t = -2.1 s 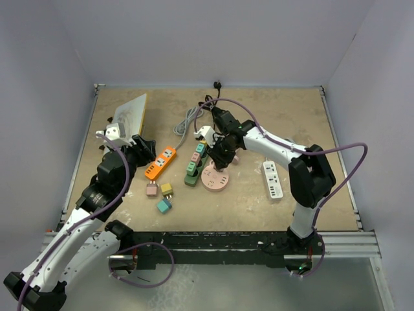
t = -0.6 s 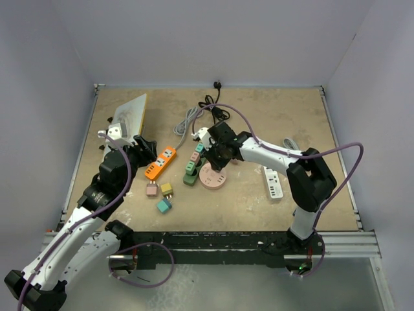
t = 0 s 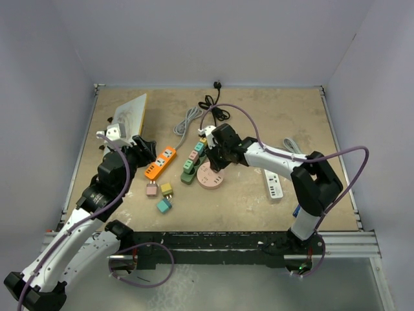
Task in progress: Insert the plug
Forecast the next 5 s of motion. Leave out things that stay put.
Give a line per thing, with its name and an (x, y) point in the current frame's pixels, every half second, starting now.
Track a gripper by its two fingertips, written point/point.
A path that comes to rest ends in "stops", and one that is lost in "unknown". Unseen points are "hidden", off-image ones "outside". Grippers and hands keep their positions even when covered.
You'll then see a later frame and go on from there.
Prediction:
round pink power strip: (210, 175) (217, 170) (216, 168) stops
pink cube plug: (216, 167) (224, 167) (223, 164) (223, 163) (225, 163) (225, 163) (222, 161) stops
robot's left gripper: (139, 144)/(154, 141) (139, 144)/(153, 141) (139, 144)/(153, 141) (139, 145)/(153, 141) (139, 145)/(153, 141) (139, 145)/(153, 141) (139, 145)/(153, 141) (139, 145)/(153, 141) (141, 153)/(156, 148) (143, 187)/(152, 181) (144, 193)/(157, 186)
robot's right gripper: (213, 167)/(216, 164) (223, 164)/(228, 163) (221, 161)/(226, 161) (221, 159)/(234, 158) (219, 156)/(230, 154) (224, 159)/(226, 158) (221, 160)/(223, 159) (220, 158)/(224, 157) (220, 148)/(234, 147) stops

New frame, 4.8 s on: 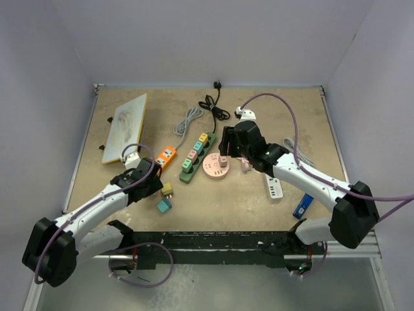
pink cube plug: hidden hidden (169, 156) (180, 143) (188, 132) (188, 129) (189, 132) hidden (209, 162) stops
robot's left gripper: (144, 192)/(157, 185) (147, 190)/(156, 186) (152, 172)/(160, 167) (182, 141)/(184, 133) (188, 132)/(186, 123) (188, 133)/(186, 124) (186, 139)/(187, 126) (157, 131)/(168, 126) (135, 134)/(150, 132) stops
robot's right gripper: (220, 146)/(234, 145) (219, 146)/(231, 146) (214, 151)/(227, 149) (195, 142)/(206, 137) (186, 137)/(197, 132) (183, 130)/(190, 127) (186, 133)/(190, 131) (204, 139)/(209, 138) (203, 156)/(208, 155) (208, 161)/(213, 159) (207, 159)/(212, 158)

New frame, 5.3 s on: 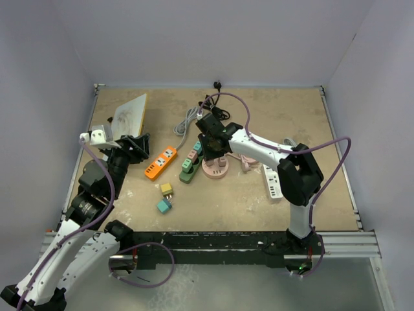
round pink power strip: (215, 165) (215, 166) (215, 166) (215, 166) (215, 166) (215, 165) (223, 166) (223, 165) (225, 167) stops
pink cube plug: (222, 160) (222, 161) (222, 161) (222, 161) (222, 161) (222, 159) (231, 161) hidden (232, 161) stops
pink cube plug: (210, 161) (210, 162) (211, 162) (210, 163) (210, 163) (210, 163) (218, 164) (217, 163) (219, 165) stops
robot's left gripper: (133, 135)/(148, 133) (133, 135)/(148, 133) (134, 135)/(148, 133) (134, 135)/(149, 133) (134, 135)/(149, 133) (134, 136)/(149, 134) (134, 136)/(149, 134) (134, 136)/(149, 134) (137, 137)/(152, 135) (151, 151)/(165, 149) (161, 185)/(174, 182)
robot's right gripper: (207, 159)/(212, 157) (208, 159)/(212, 158) (208, 159)/(213, 158) (209, 162)/(213, 160) (208, 160)/(213, 159) (210, 160)/(214, 159) (217, 163)/(222, 162) (216, 164)/(221, 163) (216, 163)/(226, 161) (211, 150)/(224, 148) (207, 156)/(219, 154)

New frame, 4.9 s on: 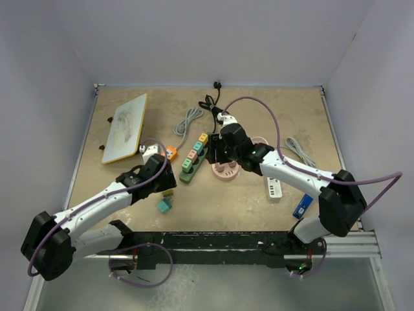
white power strip: (273, 179) (273, 179) (273, 179) (273, 179) (273, 179) (273, 179) (273, 179) (273, 179) (273, 179) (260, 177) (258, 176)
yellow cube plug: (167, 189) (167, 189) (177, 173) (199, 141) (211, 144) (216, 144) (223, 142) hidden hidden (271, 170) (272, 160)
robot's left gripper: (161, 184)/(174, 181) (162, 190)/(172, 187) (167, 173)/(176, 171) (198, 140)/(206, 144) (214, 140)/(218, 149) (215, 145)/(218, 155) (193, 125)/(204, 137) (165, 131)/(180, 137) (167, 139)/(182, 144) (170, 140)/(185, 146) (172, 141)/(186, 147)
robot's right gripper: (207, 155)/(219, 153) (208, 155)/(220, 153) (209, 154)/(220, 152) (217, 141)/(228, 141) (212, 145)/(222, 144) (211, 150)/(215, 149) (232, 135)/(237, 135) (272, 145)/(277, 147) (281, 165)/(286, 168) (272, 166)/(276, 169) (272, 158)/(276, 160)

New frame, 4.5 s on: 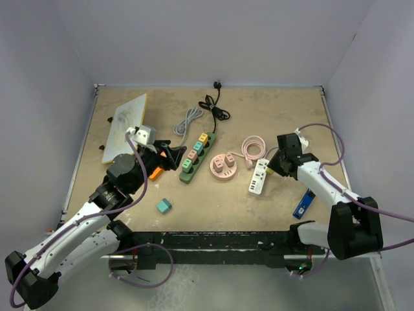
round pink power strip: (223, 167) (223, 167) (222, 167) (221, 167) (220, 167) (220, 166) (218, 166) (217, 166) stops
white power strip: (259, 177) (257, 176) (257, 176) (256, 175) (256, 175) (256, 176) (253, 176) (251, 172) (248, 168) stops
pink cube plug: (229, 160) (228, 159) (228, 159) (226, 159) (226, 159) (225, 158) (224, 158) (222, 157) stops
yellow cube plug: (271, 170) (272, 159) (268, 161) (265, 160) (263, 160) (262, 160) (259, 162) (257, 160) hidden hidden (253, 155)
robot's left gripper: (171, 140)/(185, 146) (172, 141)/(186, 147) (172, 141)/(186, 147) (172, 141)/(186, 147) (172, 141)/(186, 147) (172, 141)/(186, 147) (173, 141)/(187, 147) (173, 142)/(187, 147) (173, 142)/(187, 147) (172, 142)/(186, 147) (160, 149)/(176, 147)
robot's right gripper: (270, 166)/(274, 169) (271, 155)/(276, 158) (266, 158)/(271, 160) (263, 157)/(268, 158) (262, 157)/(267, 158) (260, 157)/(265, 158) (257, 160)/(262, 161) (255, 156)/(260, 157) (253, 156)/(258, 157) (252, 155)/(257, 157) (245, 151)/(258, 154)

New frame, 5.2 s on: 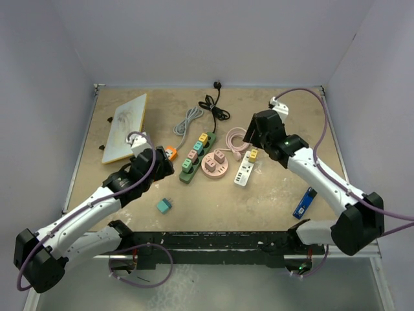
teal cube plug: (164, 206) (164, 206) (167, 201) (183, 182) (206, 166) (215, 163) (219, 157) (223, 155) (224, 158) (223, 158) (211, 162)
robot's left gripper: (156, 169)/(171, 163) (150, 201)/(165, 195) (159, 207)/(170, 202) (182, 179)/(192, 177) (204, 160)/(212, 163) (212, 159)/(219, 165) (209, 152)/(219, 160) (216, 155)/(221, 159) (222, 156)/(224, 158) (224, 161)/(226, 163) (208, 164)/(211, 167)
robot's right gripper: (248, 134)/(262, 139) (246, 142)/(260, 145) (243, 145)/(257, 148) (224, 149)/(236, 149) (213, 159)/(221, 160) (212, 159)/(215, 159) (220, 150)/(222, 149) (224, 154)/(224, 151) (225, 157)/(225, 154) (225, 157)/(224, 154) (224, 151)/(229, 141)

